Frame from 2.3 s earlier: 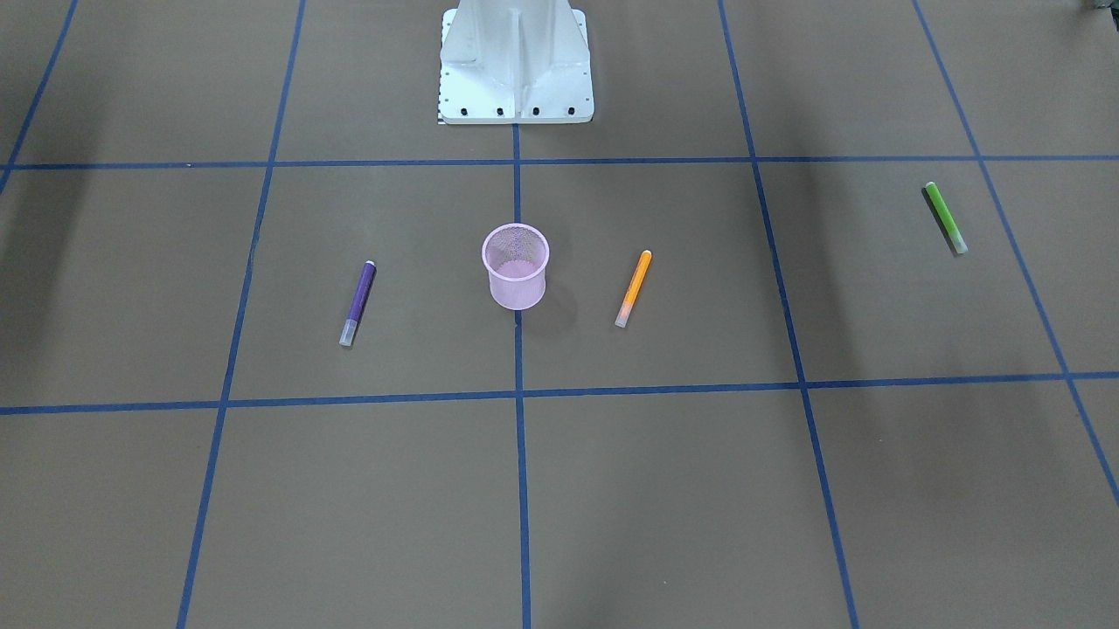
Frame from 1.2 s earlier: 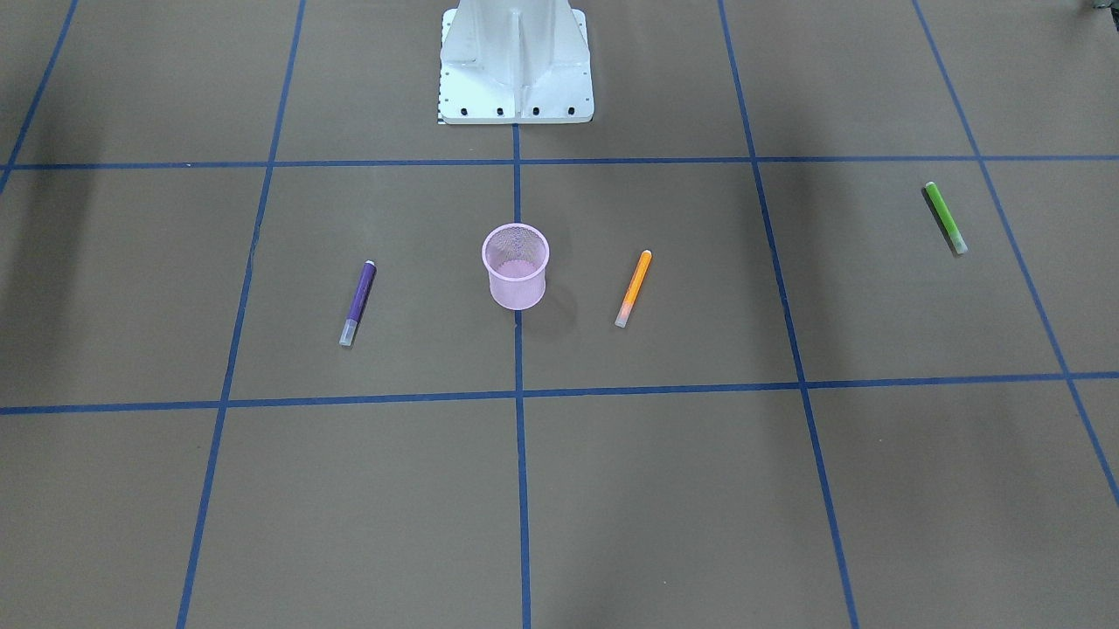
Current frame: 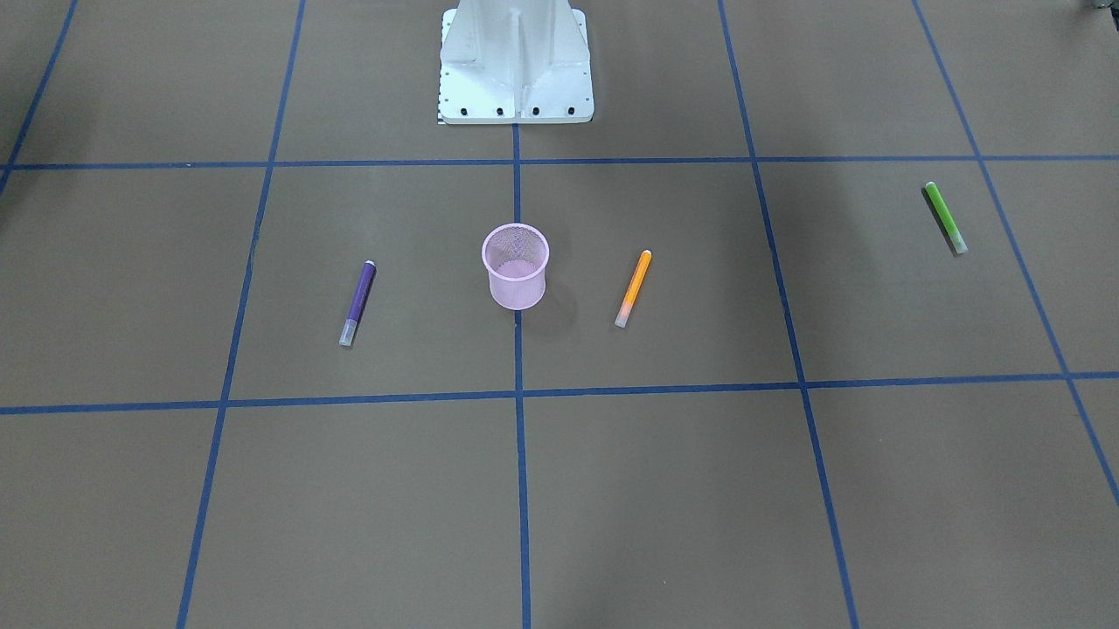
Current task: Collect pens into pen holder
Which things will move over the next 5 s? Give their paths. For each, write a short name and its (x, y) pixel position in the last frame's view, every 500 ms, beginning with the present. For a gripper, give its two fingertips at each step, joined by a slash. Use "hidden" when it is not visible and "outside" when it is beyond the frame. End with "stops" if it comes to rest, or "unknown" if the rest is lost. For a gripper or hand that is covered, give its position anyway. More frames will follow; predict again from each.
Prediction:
robot's right gripper: outside outside outside outside outside outside outside outside (23, 362)/(8, 367) (245, 327)/(232, 334) (453, 278)/(440, 284)

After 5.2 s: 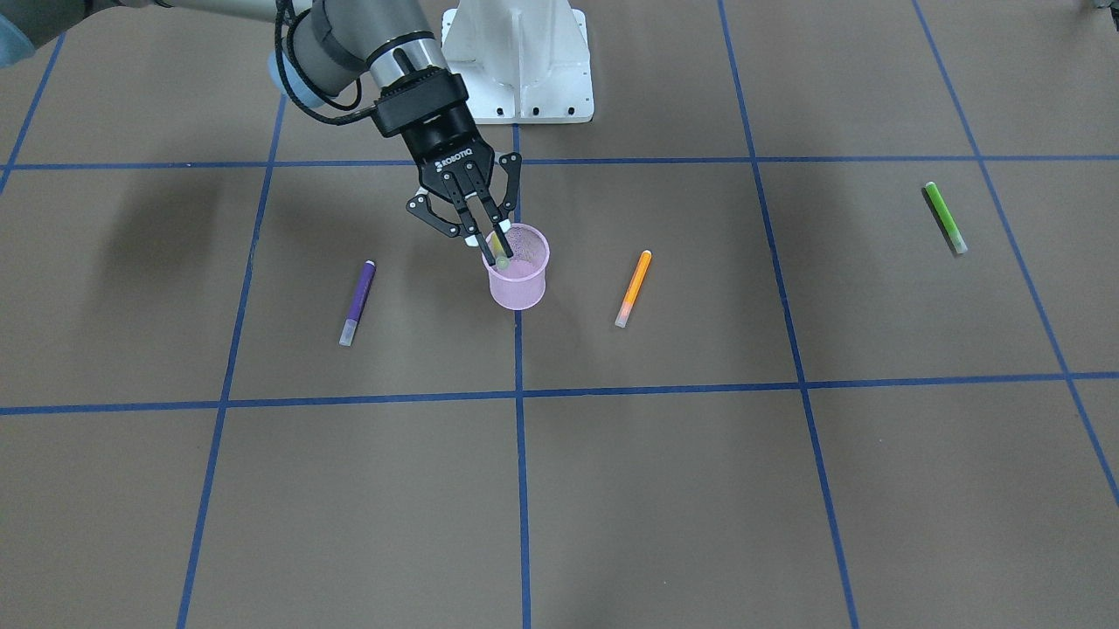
yellow pen: (497, 245) (508, 257) (518, 267) stops
robot's left gripper: outside outside outside outside outside (1101, 239)/(1042, 233) (1027, 234)/(972, 234) (997, 234)/(950, 236) (984, 236)/(952, 238) (973, 237)/(946, 238) (965, 240)/(943, 240)
robot's right gripper: (505, 262)/(493, 268) (528, 251)/(516, 256) (544, 238)/(509, 252) (541, 249)/(472, 275) (453, 297)/(379, 312) (306, 324)/(220, 341) (192, 328)/(100, 353) (176, 328)/(85, 352) (173, 330)/(81, 353) stops

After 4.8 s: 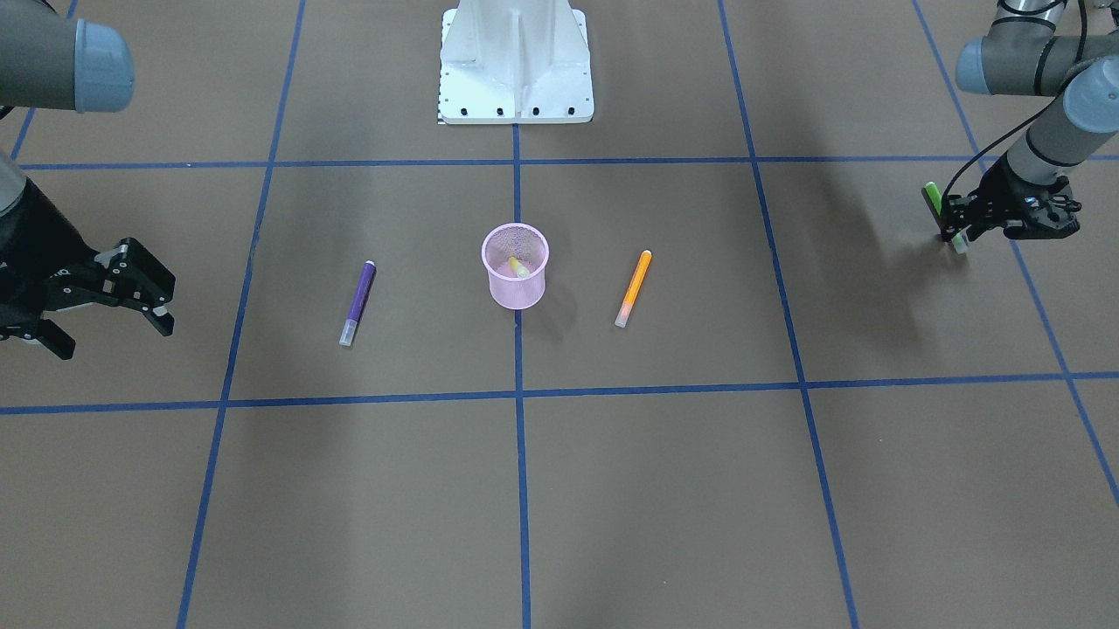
green pen: (946, 218) (943, 217) (926, 217) (800, 217) (674, 218) (579, 216) (524, 211) (516, 231) (518, 258) (519, 267) (519, 267)
robot's left gripper: (967, 239)/(943, 240) (955, 241)/(945, 241) (930, 244)/(920, 242) (839, 279)/(828, 274) (711, 271)/(701, 262) (532, 217)/(522, 207) (499, 230)/(490, 220) (504, 246)/(495, 236) (522, 258)/(482, 219) (540, 261)/(484, 211) (629, 256)/(563, 219)
robot's right gripper: (168, 330)/(76, 352) (166, 330)/(74, 352) (165, 330)/(73, 351) (159, 331)/(69, 351) (156, 333)/(65, 352) (156, 334)/(65, 352) (158, 334)/(68, 353) (159, 335)/(69, 354) (160, 335)/(69, 354) (163, 335)/(74, 350) (187, 333)/(105, 338)

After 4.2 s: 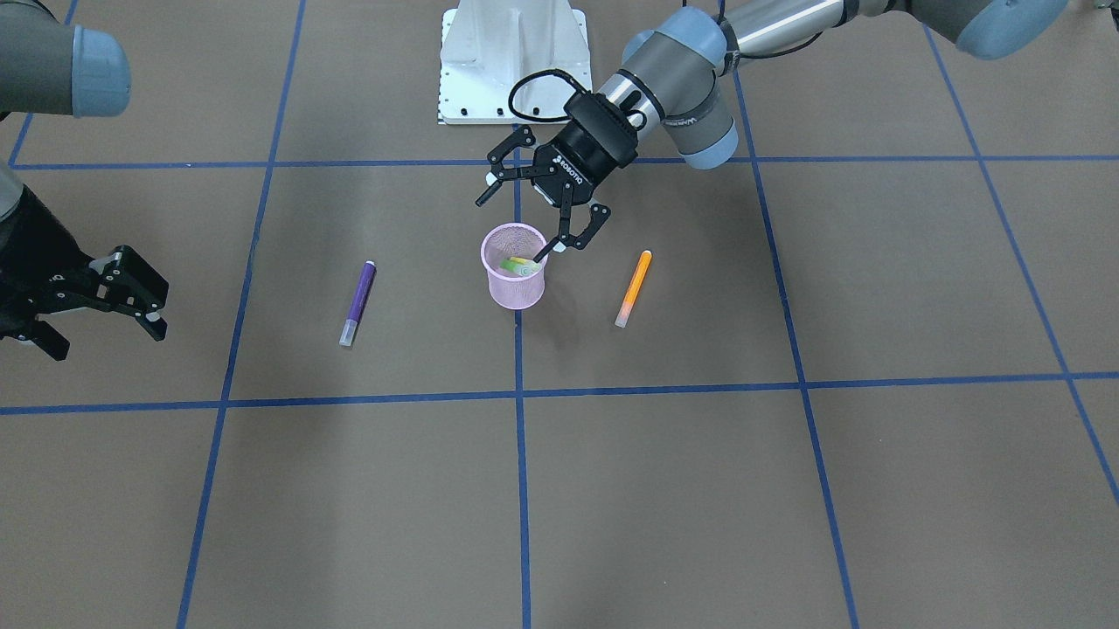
purple pen: (357, 304) (357, 304) (357, 304) (357, 304) (357, 304) (357, 304) (357, 304) (357, 304) (370, 301) (399, 296) (428, 289)
robot's left gripper: (529, 259)/(479, 210) (555, 259)/(497, 213) (689, 251)/(619, 218) (832, 242)/(752, 211) (852, 234)/(770, 201) (850, 233)/(767, 199) (849, 233)/(767, 199) (849, 234)/(767, 201) (848, 235)/(766, 202) (847, 239)/(766, 206) (846, 252)/(766, 220)
robot's right gripper: (161, 335)/(70, 353) (166, 336)/(79, 347) (210, 332)/(131, 334) (307, 319)/(238, 311) (358, 309)/(299, 301) (368, 325)/(321, 320) (357, 327)/(338, 325) (358, 325)/(344, 324) (357, 327)/(346, 326) (366, 325)/(353, 325) (423, 306)/(410, 306)

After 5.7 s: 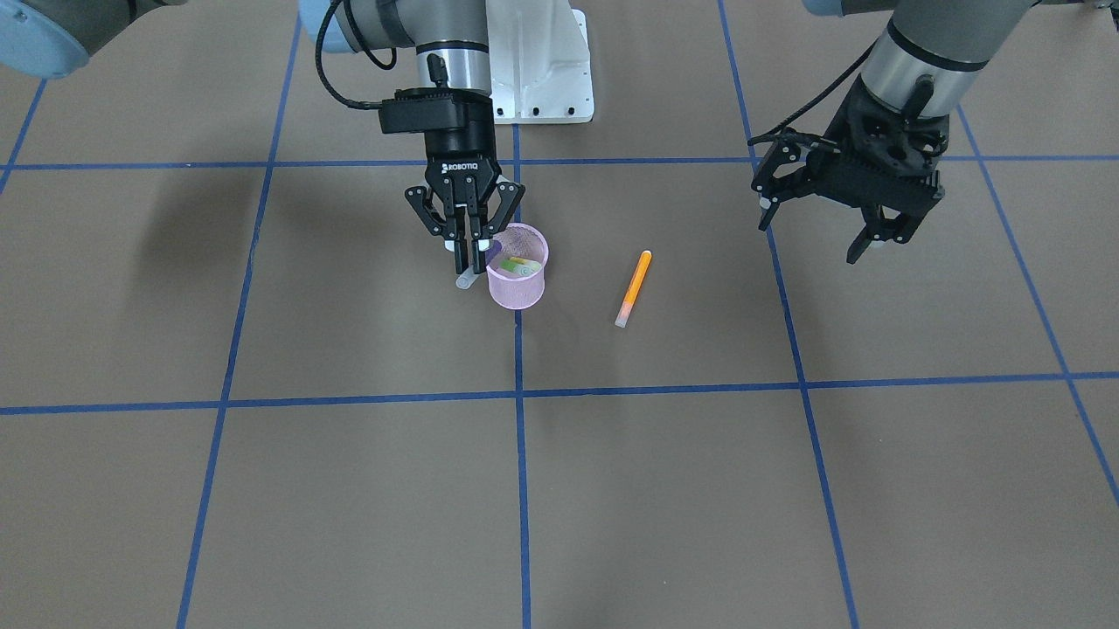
purple pen: (479, 264) (492, 263) (505, 262) stops
orange pen: (633, 288) (633, 288) (633, 288) (633, 288) (633, 288) (633, 288) (633, 288) (633, 288) (631, 287) (621, 278) (612, 270)
robot's left gripper: (846, 257)/(766, 227) (847, 262)/(767, 231) (812, 258)/(737, 227) (743, 274)/(678, 244) (693, 303)/(634, 278) (666, 306)/(610, 284) (641, 308)/(608, 294) (634, 308)/(612, 298) (636, 309)/(614, 300) (633, 308)/(616, 301) (622, 302)/(612, 297)
robot's right gripper: (485, 273)/(472, 273) (505, 264)/(478, 264) (513, 263)/(446, 264) (414, 297)/(338, 294) (266, 314)/(181, 322) (156, 319)/(66, 335) (126, 317)/(35, 335) stops

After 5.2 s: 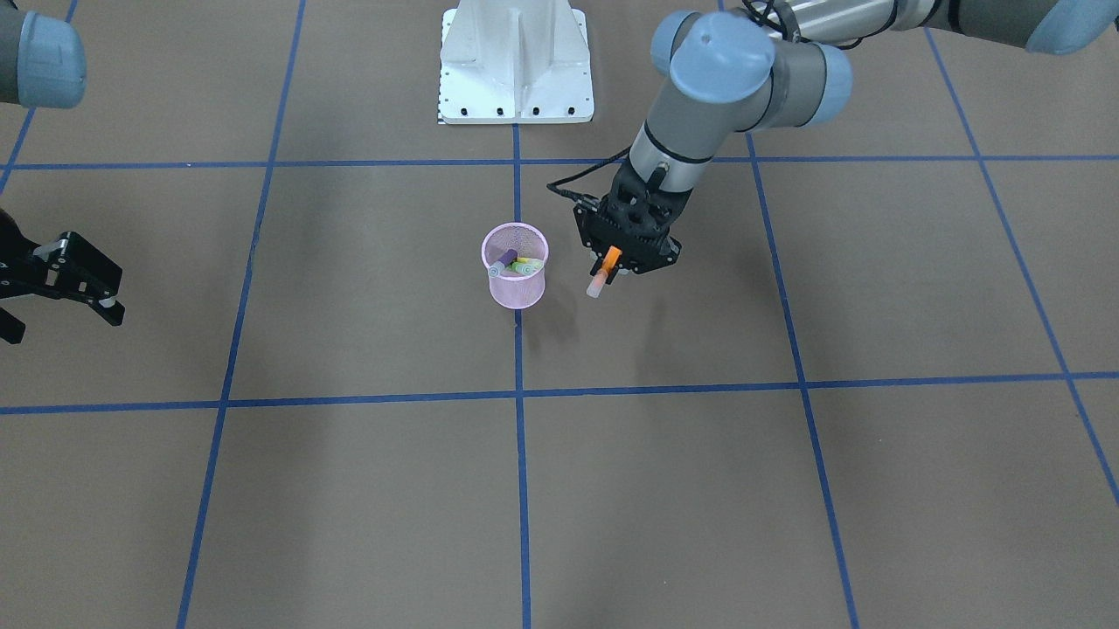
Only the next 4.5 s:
orange pen: (607, 266) (562, 252) (522, 241) (517, 252) (512, 260) stops
robot's left gripper: (607, 279)/(596, 273) (551, 251)/(540, 242) (507, 259)/(498, 248) (500, 261)/(491, 251) (514, 270)/(479, 231) (580, 290)/(529, 243) (718, 276)/(655, 239) (939, 263)/(866, 230) outside/(1082, 206) outside
robot's right gripper: (118, 319)/(26, 336) (99, 321)/(5, 337) (71, 321)/outside (65, 322)/outside (63, 322)/outside outside outside outside outside outside

